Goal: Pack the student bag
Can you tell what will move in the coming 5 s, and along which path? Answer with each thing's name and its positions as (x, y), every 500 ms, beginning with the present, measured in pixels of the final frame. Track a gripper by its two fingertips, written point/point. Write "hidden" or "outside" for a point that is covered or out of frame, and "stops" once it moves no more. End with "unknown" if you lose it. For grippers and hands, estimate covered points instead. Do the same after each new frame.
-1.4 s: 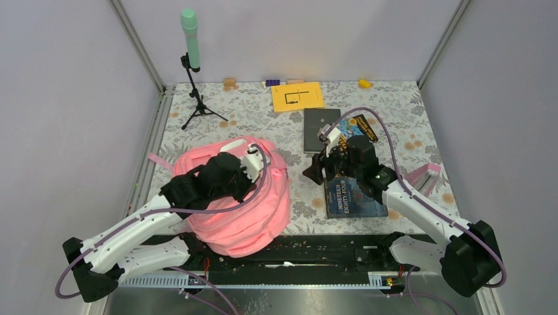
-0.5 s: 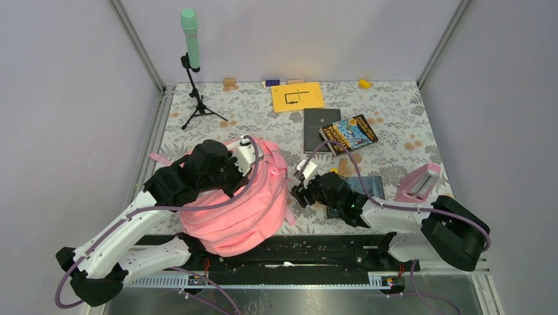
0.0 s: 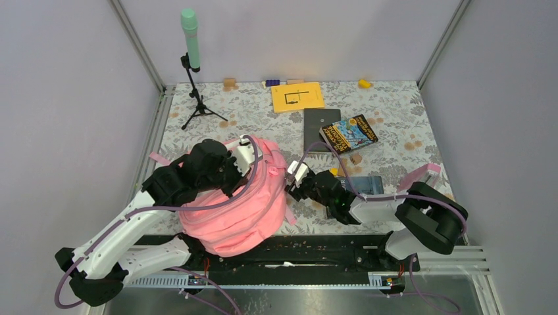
pink backpack: (234, 197) (237, 193) (239, 190) (242, 187) (244, 184) (248, 181) (256, 177) (263, 173) (266, 168) (268, 164) (268, 162)
robot's left gripper: (247, 179)/(248, 180) (247, 179)/(248, 181) (251, 173)/(252, 174) (260, 168)/(261, 169) (263, 171)/(263, 173) (265, 168)/(265, 169) (273, 165)/(274, 166) (279, 161)/(280, 162) (286, 154)/(287, 155) (289, 149)/(290, 150) (288, 149)/(289, 149)
robot's right gripper: (284, 185)/(293, 172) (286, 177)/(286, 177) (296, 187)/(296, 187) (301, 194)/(301, 193) (301, 191)/(301, 191) (304, 196)/(304, 196) (311, 195)/(311, 195) (316, 184)/(316, 184) (311, 180)/(311, 180) (300, 189)/(300, 189) (297, 192)/(297, 192)

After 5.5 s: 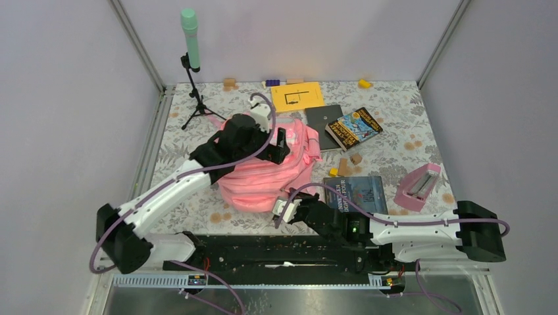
robot's left gripper: (266, 141)/(289, 149) (239, 165)/(264, 170) (257, 183)/(279, 194) (234, 191)/(258, 188) (227, 194)/(249, 188) (226, 196)/(242, 190) (233, 177)/(236, 176) (235, 170)/(258, 172) (271, 203)/(294, 210) (274, 211)/(292, 216) (277, 207)/(291, 211)
robot's right gripper: (289, 190)/(289, 190) (281, 201)/(288, 184) (300, 176)/(315, 165) (300, 187)/(314, 185) (294, 191)/(307, 190) (290, 194)/(302, 192) (292, 192)/(304, 190) (300, 185)/(317, 182) (327, 173)/(346, 173) stops

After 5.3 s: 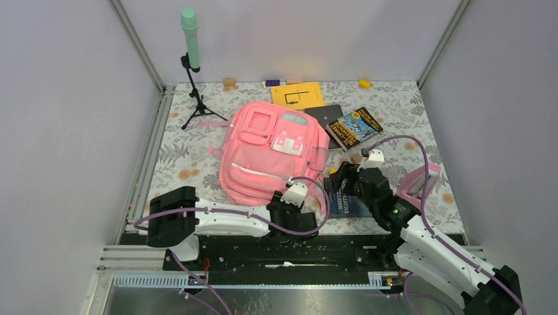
pink backpack: (272, 157) (272, 157) (272, 157) (271, 159) (270, 159) (271, 158) (272, 157) (275, 155) (279, 153) (283, 152) (286, 154)
robot's left gripper: (275, 207)/(286, 211) (272, 206)/(278, 208) (271, 205)/(272, 205) (265, 205)/(266, 206) (265, 203)/(265, 203) (267, 204)/(268, 204) (267, 200)/(268, 200) (262, 192)/(262, 192) (254, 189)/(255, 189) (253, 184)/(253, 184) (246, 182)/(246, 182)
robot's right gripper: (331, 175)/(349, 176) (330, 175)/(348, 177) (326, 180)/(342, 180) (300, 200)/(309, 186) (276, 205)/(281, 189) (276, 196)/(276, 195) (280, 189)/(280, 189) (287, 180)/(287, 180) (295, 175)/(295, 175) (303, 171)/(303, 171) (311, 166)/(311, 166)

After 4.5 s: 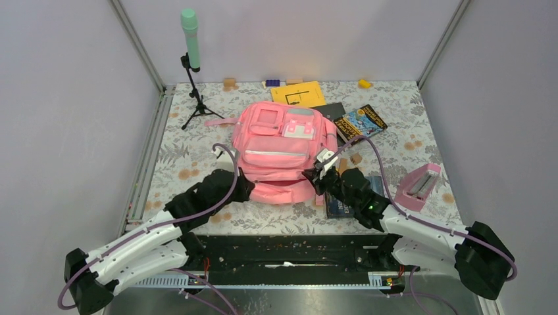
pink backpack: (283, 152) (286, 154) (287, 156) (287, 157) (287, 160) (287, 161) (288, 163) (289, 164) (289, 165) (289, 166) (280, 169)
robot's left gripper: (252, 184)/(253, 184) (245, 181)/(246, 181) (238, 176)/(238, 176) (234, 170)/(235, 170) (234, 164)/(235, 164) (236, 155)/(237, 155) (217, 143)/(236, 141) (253, 151)/(272, 166) (269, 161)/(282, 186) (275, 150)/(288, 176) (286, 165)/(287, 168)
robot's right gripper: (304, 171)/(304, 171) (312, 165)/(312, 165) (315, 162)/(315, 162) (314, 163)/(314, 163) (312, 164)/(312, 164) (311, 166)/(311, 166) (312, 168)/(312, 168) (312, 166)/(312, 166) (312, 169)/(312, 169) (311, 169)/(311, 169) (316, 166)/(317, 166)

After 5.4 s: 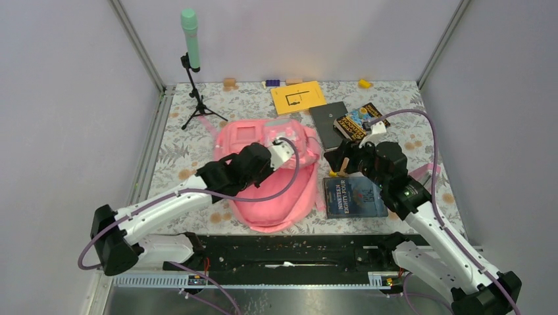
pink backpack: (268, 172) (252, 175) (254, 176) (254, 176) (254, 176) (254, 176) (254, 176) (254, 176) (254, 176) (254, 175) (257, 171)
colorful Treehouse paperback: (361, 123) (361, 123) (360, 123) (359, 123) (359, 123) (359, 119) (359, 114) (358, 113) (356, 119) (354, 129) (348, 136)
robot's right gripper: (325, 153)/(342, 150) (343, 132)/(359, 141) (360, 125)/(373, 141) (366, 124)/(377, 141) (365, 122)/(373, 140) (365, 121)/(369, 136) (366, 122)/(368, 128) (366, 114)/(367, 116) (367, 117)/(368, 120) (364, 128)/(367, 130) (363, 134)/(366, 136)

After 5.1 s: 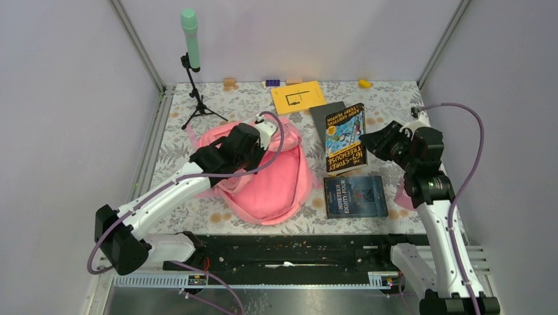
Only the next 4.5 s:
colorful Treehouse paperback: (346, 138) (325, 166) (303, 179) (286, 177) (282, 172) (276, 168) (273, 164) (274, 170) (275, 174) (276, 178)
robot's right gripper: (361, 136)/(363, 138) (347, 154)/(349, 155) (317, 177)/(319, 178) (299, 163)/(301, 165) (298, 165)/(301, 166) (292, 162)/(294, 162) (284, 149)/(287, 150) (284, 160)/(291, 160) (282, 179)/(295, 178) (279, 180)/(292, 181)

